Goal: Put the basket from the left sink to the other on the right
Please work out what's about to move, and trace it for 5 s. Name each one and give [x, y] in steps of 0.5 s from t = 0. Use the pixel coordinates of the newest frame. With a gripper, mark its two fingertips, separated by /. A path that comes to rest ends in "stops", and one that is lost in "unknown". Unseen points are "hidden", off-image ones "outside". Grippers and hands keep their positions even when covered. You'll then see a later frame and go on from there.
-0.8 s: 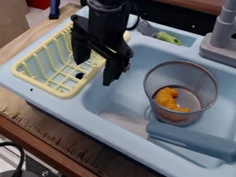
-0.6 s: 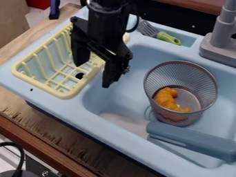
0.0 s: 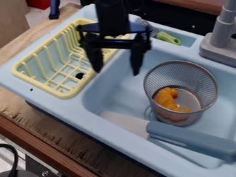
wire mesh basket: [181, 93] [181, 93] [181, 93] [178, 86] [174, 79] [165, 67] [127, 43] [83, 36] [68, 47] [64, 57] [64, 60]
orange toy croissant: [171, 103] [171, 103] [171, 103] [169, 96] [168, 90] [162, 78] [131, 55] [92, 47] [75, 56] [70, 67] [70, 71]
black robot gripper: [98, 72]/[135, 75] [122, 84]/[161, 82] [128, 99]/[165, 98] [129, 90]/[157, 88] [131, 81]/[148, 79] [125, 68]/[134, 65] [88, 47]/[96, 44] [48, 40]/[56, 39] [35, 50]/[43, 49] [33, 59]/[40, 59] [32, 58]/[46, 59]

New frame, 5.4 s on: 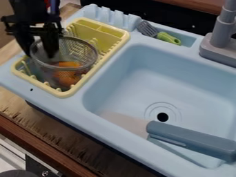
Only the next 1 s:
orange toy croissant: [69, 73] [74, 69] [74, 69]
black robot gripper: [30, 57]/[51, 57] [11, 41]/[45, 42] [38, 44]/[74, 46]

